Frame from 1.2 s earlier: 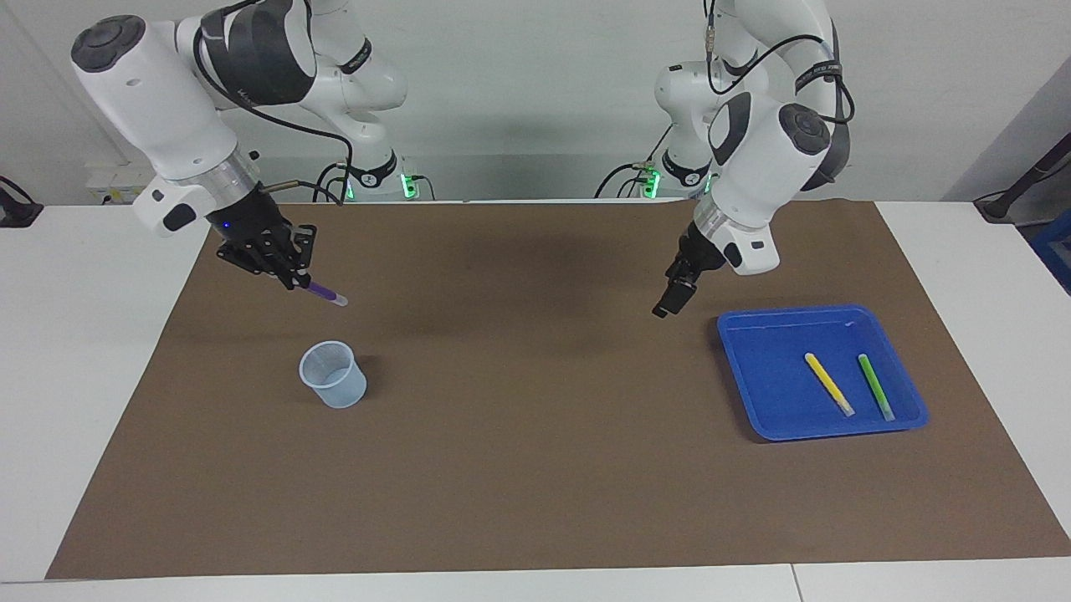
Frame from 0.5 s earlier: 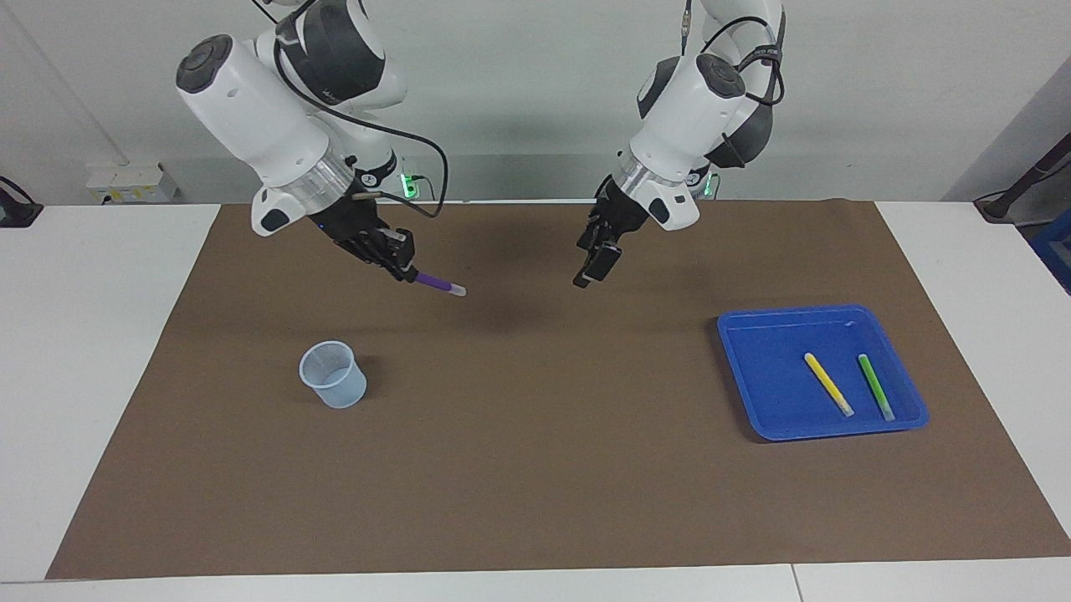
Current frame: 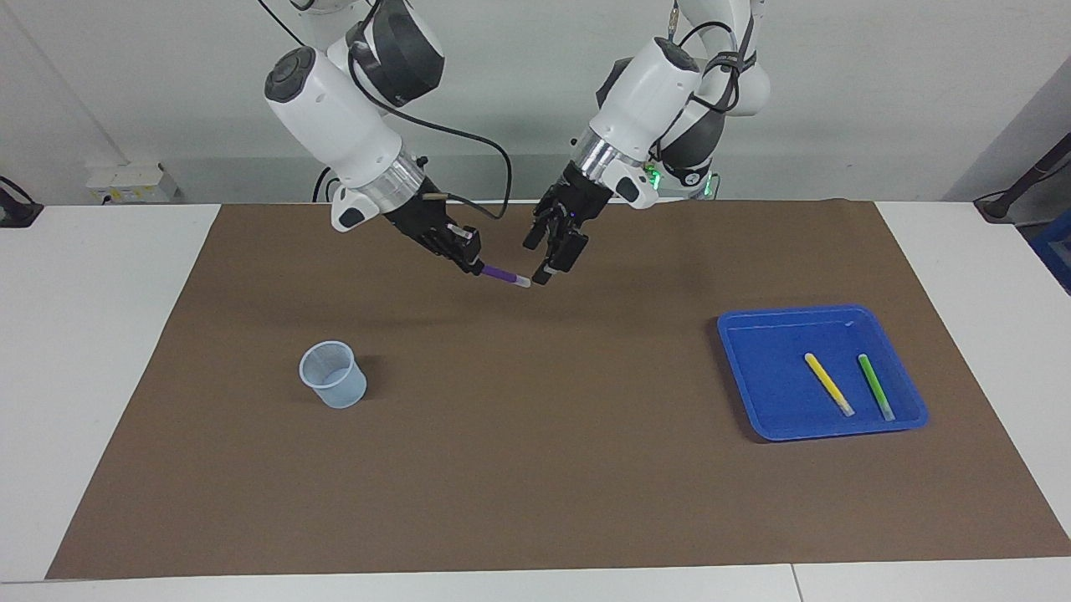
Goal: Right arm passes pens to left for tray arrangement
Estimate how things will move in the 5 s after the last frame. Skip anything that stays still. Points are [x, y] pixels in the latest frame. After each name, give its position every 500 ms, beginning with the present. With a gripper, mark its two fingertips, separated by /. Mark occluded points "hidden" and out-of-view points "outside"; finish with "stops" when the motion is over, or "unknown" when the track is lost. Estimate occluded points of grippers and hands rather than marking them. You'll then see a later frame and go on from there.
purple pen: [494, 273] [519, 267] [517, 266] [517, 267] [517, 268] [518, 268] [540, 271] [581, 277] [646, 285] [762, 303] [774, 324]
robot's left gripper: [540, 282]/[529, 249] [536, 288]/[517, 254] [537, 289]/[521, 260] [527, 284]/[515, 259] [522, 278]/[518, 271] [522, 278]/[518, 271] [536, 280]/[535, 274] [589, 287]/[591, 281] [671, 298]/[676, 294] [759, 309]/[766, 307] [792, 340]/[800, 339]
robot's right gripper: [472, 269]/[480, 271] [494, 263]/[502, 265] [493, 262]/[501, 264] [492, 262]/[500, 264] [492, 259]/[500, 261] [483, 258]/[502, 263] [426, 257]/[469, 263] [307, 247]/[360, 242] [262, 229]/[320, 224] [259, 229]/[317, 224] [250, 226]/[309, 222]

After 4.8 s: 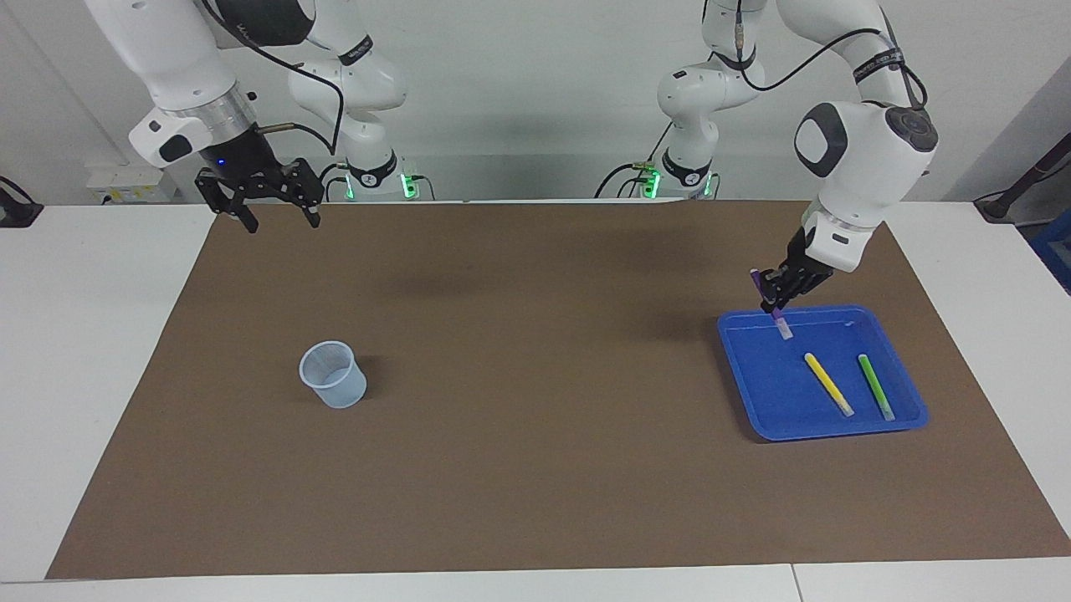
purple pen: [771, 304] [778, 359] [777, 374] stops
robot's left gripper: [790, 326]/[798, 325] [780, 370]/[788, 369] [773, 379]/[781, 378] [765, 378]/[797, 374] [789, 340]/[835, 333] [802, 283]/[851, 274] [814, 209]/[866, 200] [820, 217]/[872, 213] [818, 229]/[869, 224] stops
robot's right gripper: [254, 227]/[312, 223] [229, 218]/[291, 216] [203, 194]/[265, 194] [203, 194]/[265, 194] [206, 184]/[267, 183] [207, 184]/[269, 183] [209, 183]/[271, 183] [209, 183]/[271, 183] [210, 183]/[271, 183] [216, 181]/[277, 180] [243, 189]/[304, 185]

